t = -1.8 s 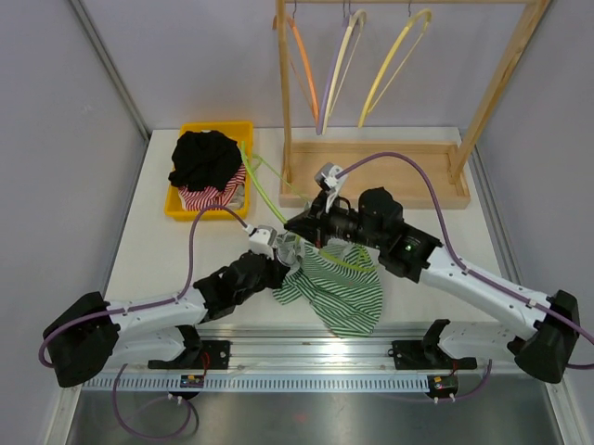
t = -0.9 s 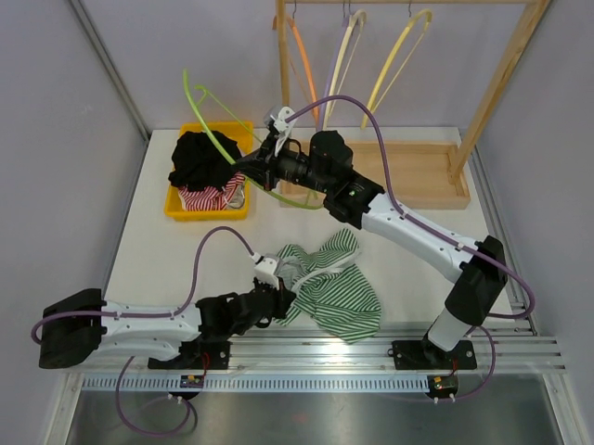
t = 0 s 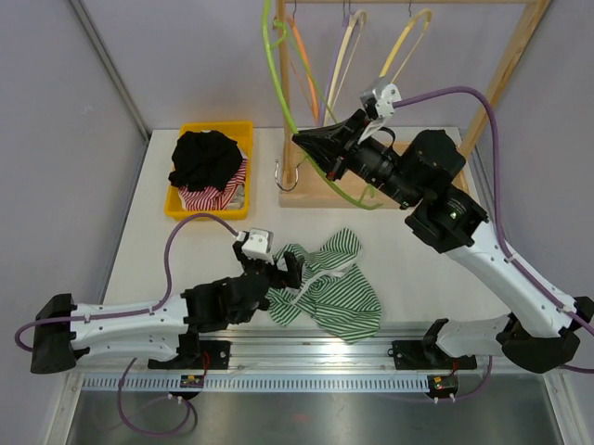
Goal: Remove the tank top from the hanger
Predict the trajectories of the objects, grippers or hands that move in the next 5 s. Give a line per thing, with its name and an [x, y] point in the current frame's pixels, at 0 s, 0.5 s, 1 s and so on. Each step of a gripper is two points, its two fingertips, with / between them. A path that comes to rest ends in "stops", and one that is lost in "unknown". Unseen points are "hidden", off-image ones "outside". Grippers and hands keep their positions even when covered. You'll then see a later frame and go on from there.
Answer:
green hanger: [308, 117] [377, 135] [381, 164] [389, 167] [389, 169] [390, 168] [399, 178] [385, 178] [358, 141] [340, 113] [348, 117]
robot's left gripper: [269, 250]/[302, 257] [306, 237]/[332, 260] [359, 236]/[372, 271] [369, 218]/[380, 247] [383, 218]/[388, 236] [389, 227]/[389, 229] [390, 229]/[390, 230] [380, 225]/[380, 226] [363, 201]/[364, 202] [344, 130]/[345, 130] [353, 140]/[353, 141]
robot's right gripper: [296, 133]/[296, 133] [362, 143]/[362, 143] [365, 165]/[365, 165] [377, 168]/[377, 168] [377, 171]/[377, 171] [379, 172]/[379, 172] [392, 177]/[395, 176] [418, 190]/[444, 191] [431, 196]/[458, 198] [430, 199]/[457, 202] [430, 202]/[458, 206]

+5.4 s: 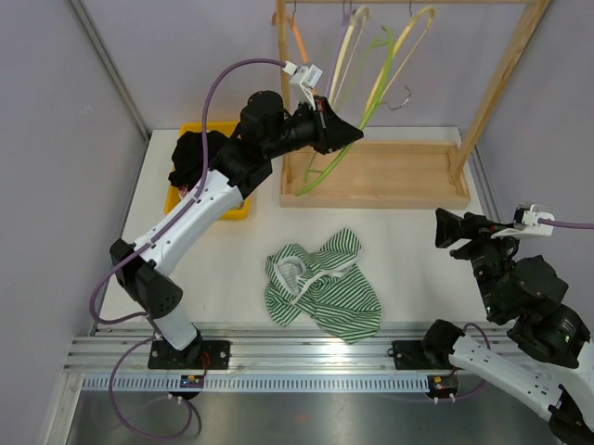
green hanger: [354, 118] [354, 99] [353, 95] [355, 96] [371, 107] [379, 104] [356, 119] [336, 130] [323, 136] [325, 143] [326, 149]
yellow hanger: [398, 60] [403, 62] [397, 65] [400, 64] [412, 65] [411, 66] [389, 70] stops
cream hanger: [346, 63] [347, 63] [348, 64] [351, 66] [372, 62] [378, 61] [363, 69] [345, 71] [332, 71] [334, 73] [336, 75]
purple hanger: [332, 72] [332, 72] [333, 72] [335, 70] [338, 70] [338, 70] [335, 75] [327, 77] [319, 76] [322, 76] [326, 77]
orange hanger: [301, 65] [298, 67] [297, 67] [299, 69] [300, 70] [300, 70] [298, 76] [294, 79] [290, 80] [293, 80] [295, 81]
robot's left gripper: [361, 131]/[361, 131] [359, 105]/[360, 105] [361, 91]/[361, 91] [368, 90]/[369, 90] [386, 111]/[387, 111] [393, 100]/[394, 100] [367, 126]/[368, 126] [341, 136]/[342, 136] [334, 140]/[334, 140] [361, 147]/[361, 148] [341, 160]/[342, 160]
robot's right gripper: [439, 208]/[466, 212] [433, 211]/[460, 215] [417, 216]/[444, 217] [401, 221]/[428, 221] [402, 224]/[428, 223] [404, 224]/[430, 224] [402, 193]/[427, 189] [360, 185]/[383, 177] [357, 184]/[380, 175] [358, 184]/[380, 176] [370, 172]/[393, 166]

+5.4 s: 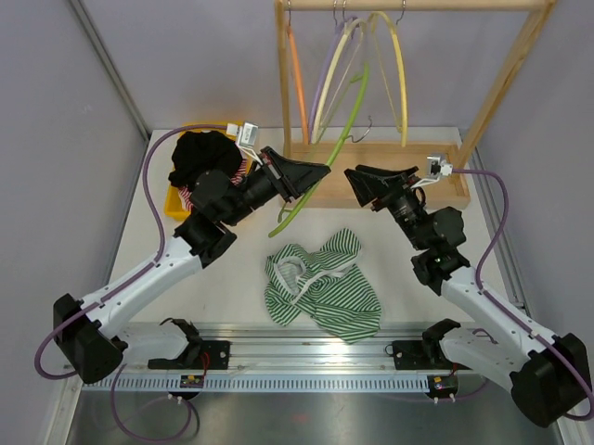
green hanger: [328, 155] [330, 163] [332, 171] [337, 167] [347, 145] [358, 123] [388, 136] [410, 110] [433, 118] [438, 121] [455, 92]
robot's left gripper: [328, 166]/[329, 166] [320, 175]/[320, 175] [332, 183]/[332, 183] [337, 185]/[338, 185] [345, 189]/[345, 189] [341, 182]/[347, 185] [309, 185]/[321, 196] [288, 190]/[299, 202] [272, 191]/[286, 202] [283, 195]/[298, 205] [286, 196]/[303, 204]
robot's right gripper: [349, 169]/[359, 165] [364, 172]/[366, 164] [349, 172]/[350, 167] [347, 172]/[348, 167] [346, 168]/[346, 168] [347, 152]/[347, 152] [377, 170]/[377, 170] [400, 115]/[400, 115] [429, 110]/[429, 110] [434, 115]/[434, 115] [464, 63]/[464, 63]

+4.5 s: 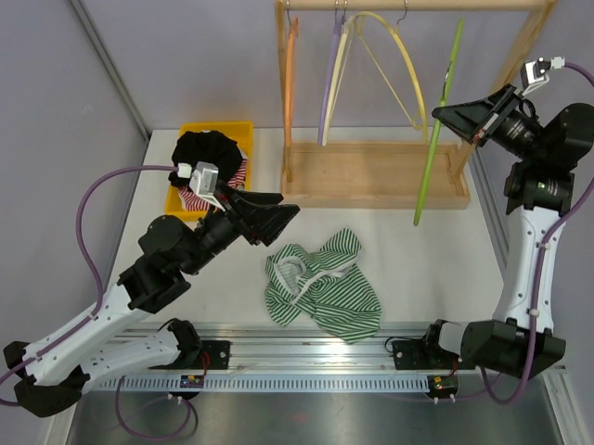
green hanger: [438, 121] [457, 90] [464, 71] [460, 62] [452, 54] [450, 51] [450, 49] [450, 47] [449, 45] [436, 48] [432, 54]
yellow hanger: [396, 70] [396, 68] [400, 64] [402, 61] [397, 60] [396, 60] [396, 60] [393, 60] [393, 60] [386, 63] [382, 65]
cream hanger: [337, 76] [337, 74] [338, 71] [337, 69] [334, 67] [333, 67] stops
purple hanger: [329, 79] [330, 76] [332, 73] [328, 71] [321, 69] stops
robot's left gripper: [283, 196]/[298, 205] [287, 196]/[304, 204] [293, 193]/[311, 199] [292, 189]/[311, 194] [296, 193]/[314, 197] [304, 196]/[320, 199] [307, 199]/[323, 202] [308, 207]/[323, 209] [304, 213]/[317, 215] [295, 216]/[307, 220] [290, 220]/[300, 225]
robot's right gripper: [436, 111]/[436, 111] [465, 60]/[465, 60] [470, 43]/[470, 43] [463, 42]/[463, 42] [455, 31]/[455, 31] [456, 20]/[456, 20] [457, 18]/[455, 22] [461, 8]/[455, 20] [458, 3]/[454, 12] [445, 16]/[445, 18] [440, 23]/[439, 25]

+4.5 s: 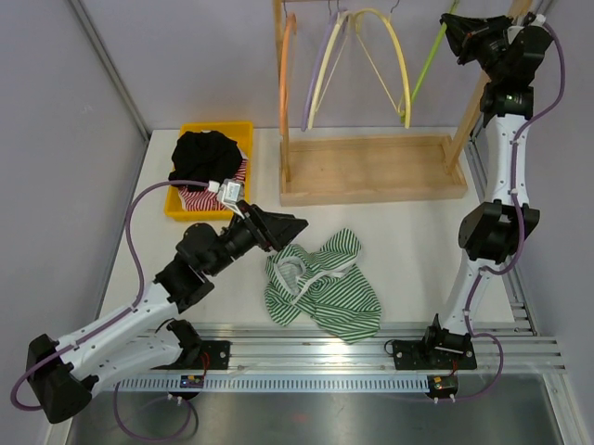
green hanger: [434, 48] [432, 54] [430, 60] [429, 64] [426, 66] [420, 70] [422, 54] [418, 39] stops
robot's left gripper: [295, 217]/[307, 221] [289, 220]/[300, 225] [286, 222]/[296, 227] [282, 224]/[294, 230] [275, 226]/[289, 233] [270, 225]/[285, 232] [272, 225]/[287, 232] [271, 226]/[286, 232] [264, 226]/[280, 231] stops
robot's right gripper: [443, 18]/[442, 20] [440, 22]/[440, 23] [440, 24]/[440, 25] [448, 6]/[442, 19] [445, 22]/[440, 44] [440, 21]/[436, 42] [441, 24]/[440, 28] [439, 6]/[438, 10] [435, 6]/[433, 10] [434, 10]/[432, 13] [439, 11]/[436, 14]

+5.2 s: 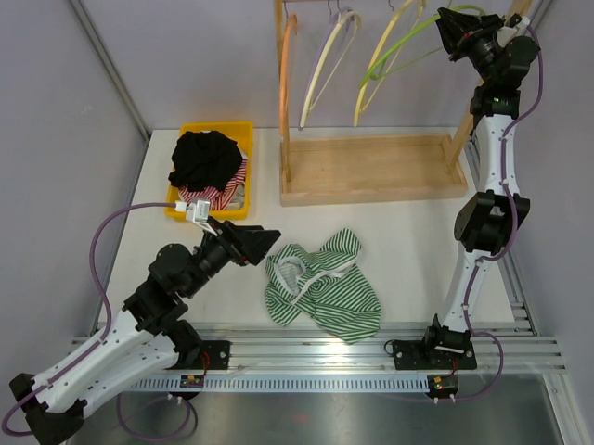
green and white striped tank top: [329, 287] [329, 287] [329, 287] [329, 287] [329, 287] [329, 287] [329, 287] [314, 286] [284, 284] [244, 254] [213, 213]
green hanger: [420, 41] [431, 53] [419, 64] [419, 60] [426, 63] [421, 63] stops
yellow hanger: [388, 56] [394, 60] [374, 62] [384, 65] [377, 62] stops
robot's left gripper: [263, 227]/[279, 231] [264, 228]/[280, 232] [264, 229]/[280, 233] [262, 227]/[281, 234] [256, 225]/[283, 233] [266, 240]/[298, 251] [291, 260]/[320, 275] [305, 280]/[317, 284] [283, 277]/[283, 277] [225, 228]/[225, 228] [189, 136]/[190, 136]
robot's right gripper: [439, 12]/[436, 17] [441, 22]/[436, 36] [446, 32]/[442, 50] [462, 57]/[477, 75] [431, 171]/[464, 172] [430, 201]/[464, 210] [434, 202]/[469, 212] stops

